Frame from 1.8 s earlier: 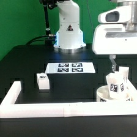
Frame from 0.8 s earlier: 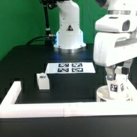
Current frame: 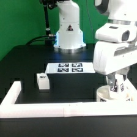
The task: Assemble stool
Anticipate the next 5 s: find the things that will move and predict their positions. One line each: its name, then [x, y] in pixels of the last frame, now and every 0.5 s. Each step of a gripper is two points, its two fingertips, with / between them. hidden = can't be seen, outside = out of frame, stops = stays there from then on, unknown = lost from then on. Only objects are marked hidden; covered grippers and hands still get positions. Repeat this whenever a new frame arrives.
round white stool seat: [114, 96] [114, 96] [114, 96] [115, 96] [115, 96] [115, 96] [115, 96] [114, 95] [113, 92] [111, 96] [111, 96]
white stool leg: [117, 86] [117, 87] [118, 87] [120, 88] [121, 88] [123, 88] [126, 88] [127, 88] [127, 87] [125, 85] [125, 85]
white stool leg: [122, 78] [124, 79] [124, 79] [121, 78] [121, 78] [119, 78] [116, 78] [115, 78] [116, 77] [105, 79] [105, 79]
robot gripper: [112, 86]/[124, 80] [110, 85]/[125, 82] [110, 85]/[127, 84] [112, 83]/[130, 86] [115, 82]/[128, 87] [120, 81]/[126, 88] [126, 81]/[125, 87] [132, 81]/[127, 87] [136, 80]/[130, 86] [136, 77]/[131, 83] [136, 66]/[133, 66]

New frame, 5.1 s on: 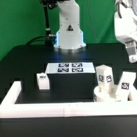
robot gripper: [136, 64]/[133, 62] [129, 60]/[125, 54] [111, 53]/[120, 42] [98, 49]/[118, 38] [82, 45]/[109, 38] [69, 51]/[99, 49] [58, 60]/[88, 62] [46, 70]/[74, 72] [36, 78]/[63, 78] [31, 76]/[57, 77] [30, 76]/[55, 77]

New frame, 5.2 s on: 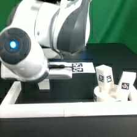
white stool leg: [43, 81] [43, 81] [45, 81] [46, 78] [50, 65] [63, 69] [81, 71] [98, 73] [102, 74] [105, 76] [106, 77]
robot gripper: [30, 77]/[55, 77] [37, 81]/[55, 81] [38, 81]/[51, 81] [39, 78]/[52, 78] [42, 67]/[57, 68] [55, 68]/[71, 69] [73, 67]/[90, 69] [91, 66]/[109, 68] [95, 67]/[112, 69] [99, 68]/[115, 70] [100, 70]/[117, 72]

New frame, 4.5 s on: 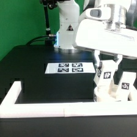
round white stool seat: [111, 96] [111, 96] [111, 96] [111, 96] [110, 96] [111, 95] [113, 95] stops
white stool leg: [105, 76] [106, 77] [108, 79] [108, 80] [108, 82] [108, 84] [111, 85] stops
robot gripper: [99, 68]/[115, 70] [100, 70]/[117, 72] [102, 72]/[118, 74] [102, 73]/[119, 75] [102, 75]/[118, 77] [101, 77]/[118, 79] [97, 76]/[121, 80] [96, 68]/[123, 72] [97, 54]/[124, 58] [92, 47]/[121, 49] [91, 49]/[120, 50]

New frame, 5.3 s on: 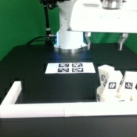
round white stool seat: [114, 95] [114, 95] [114, 95] [114, 95] [114, 95] [114, 95] [114, 95] [114, 95] [114, 95] [113, 96] [111, 96]
white stool leg: [111, 85] [111, 85] [111, 85] [111, 85] [111, 85] [111, 85] [111, 85] [111, 85] [111, 85] [111, 85] [108, 86]
robot gripper: [90, 49]/[119, 50] [92, 57]/[121, 55] [93, 61]/[120, 58] [93, 64]/[118, 60] [93, 67]/[115, 62] [103, 71]/[119, 64] [107, 74]/[116, 65] [110, 78]/[111, 68] [113, 82]/[110, 72] [112, 83]/[110, 74] [107, 82]/[110, 75]

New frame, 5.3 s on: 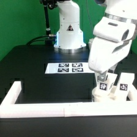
round white stool seat: [109, 97] [93, 97] [103, 96] [112, 96] [115, 96] stops
white stool leg: [124, 86] [98, 79] [112, 80] [123, 81] [124, 80] [121, 79] [120, 78] stops
white stool leg: [103, 79] [80, 85] [91, 82] [100, 81] [102, 82] [102, 83] [102, 84] stops
white stool leg: [106, 86] [104, 88] [107, 88] [112, 88] [115, 88] [119, 88] [120, 87] [119, 87] stops
robot gripper: [102, 81]/[110, 75] [99, 81]/[114, 79] [101, 80]/[118, 82] [105, 79]/[121, 84] [110, 78]/[122, 85] [118, 77]/[122, 85] [122, 75]/[126, 83] [119, 73]/[133, 81] [115, 72]/[136, 77] [113, 72]/[136, 73] [111, 73]/[136, 73]

